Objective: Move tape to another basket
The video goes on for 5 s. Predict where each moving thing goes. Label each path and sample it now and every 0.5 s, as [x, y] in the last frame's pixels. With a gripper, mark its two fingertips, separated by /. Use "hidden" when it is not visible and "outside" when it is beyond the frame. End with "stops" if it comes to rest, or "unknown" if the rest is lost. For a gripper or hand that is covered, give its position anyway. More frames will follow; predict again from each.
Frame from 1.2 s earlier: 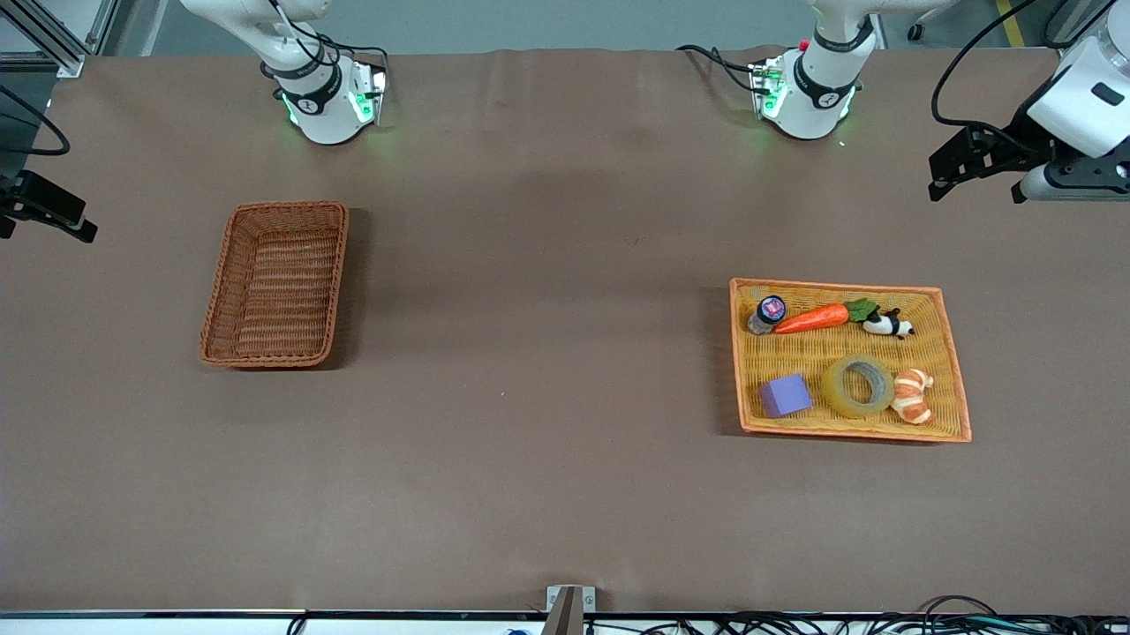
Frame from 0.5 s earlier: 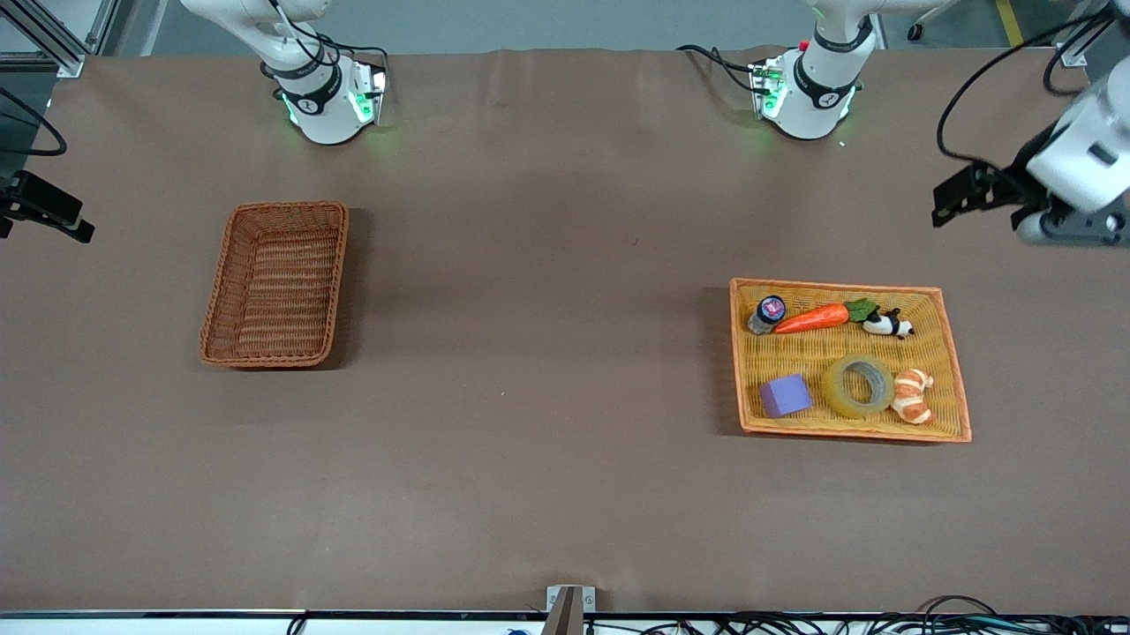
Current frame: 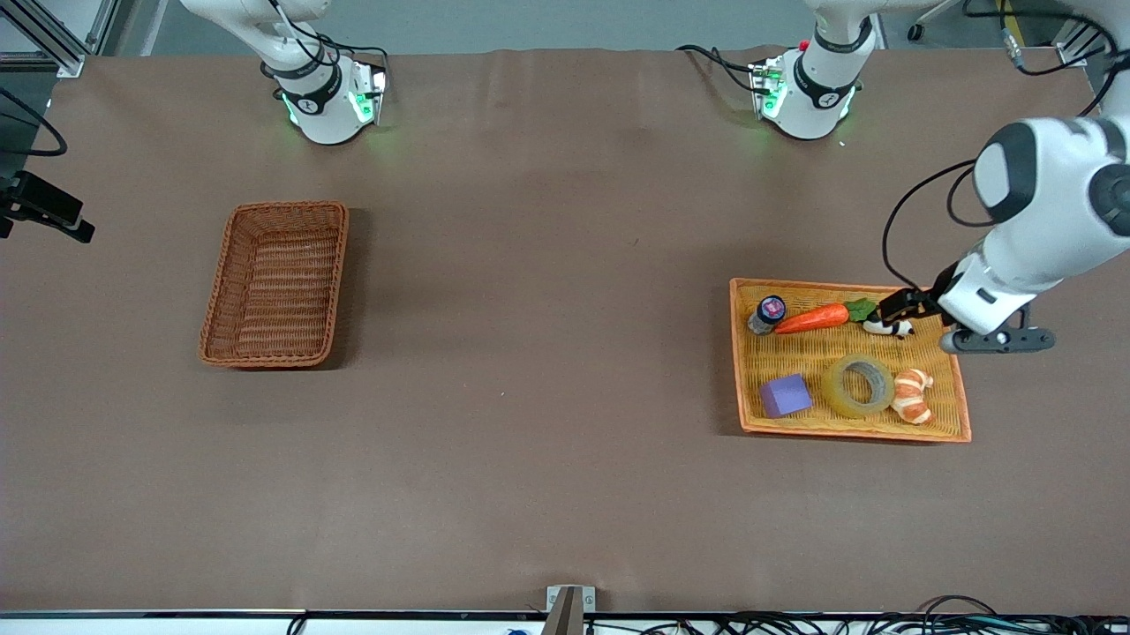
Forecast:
yellowish tape roll: [860, 385] [860, 385] [860, 385] [851, 380] [821, 367] [701, 336] [571, 322] [527, 327] stops
robot's left gripper: [886, 323]/[941, 322] [883, 357]/[932, 354] [867, 375]/[899, 368] [874, 376]/[883, 373] [843, 362]/[853, 358] [722, 329]/[733, 324] [573, 314]/[583, 308] [544, 324]/[553, 320] [531, 339]/[564, 324] [655, 354]/[714, 339] [883, 321]/[960, 313]
robot's right gripper: [12, 231]/[88, 235] [12, 231]/[88, 235] [11, 231]/[87, 236] [9, 231]/[85, 236] [8, 230]/[84, 236] [8, 230]/[84, 236] [8, 231]/[83, 236] [38, 240]/[113, 241] [191, 303]/[258, 290] [374, 322]/[429, 319] [464, 324]/[512, 321]

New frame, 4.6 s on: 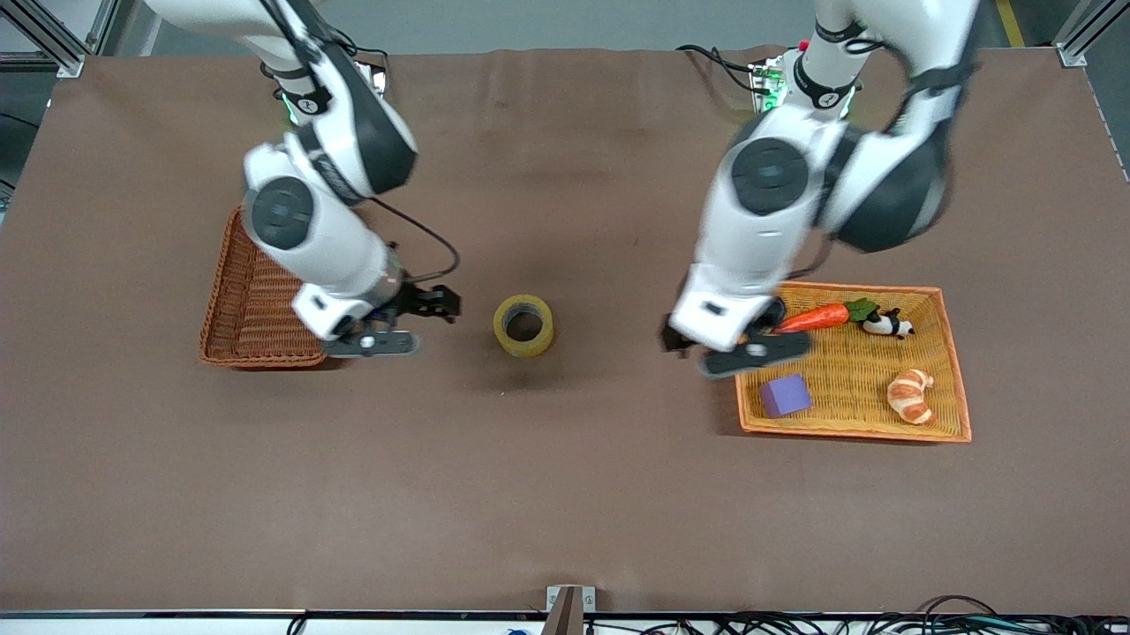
yellowish tape roll: [523, 325] [523, 325] [523, 325] [523, 325] [498, 332] [391, 318] [250, 298] [201, 282] [259, 277] [284, 272] [289, 275]
robot's left gripper: [691, 352]/[752, 338] [912, 315]/[992, 308] [963, 277]/[1044, 274] [972, 248]/[1048, 247] [967, 242]/[1043, 241] [968, 244]/[1044, 243] [965, 245]/[1041, 244] stops
robot's right gripper: [398, 320]/[451, 318] [467, 325]/[514, 322] [481, 327]/[525, 324] [487, 332]/[514, 331] [483, 335]/[494, 335] [364, 318]/[377, 319] [204, 303]/[218, 302] [175, 292]/[186, 291] [237, 287]/[247, 285] [258, 282]/[268, 280] [248, 283]/[281, 277]

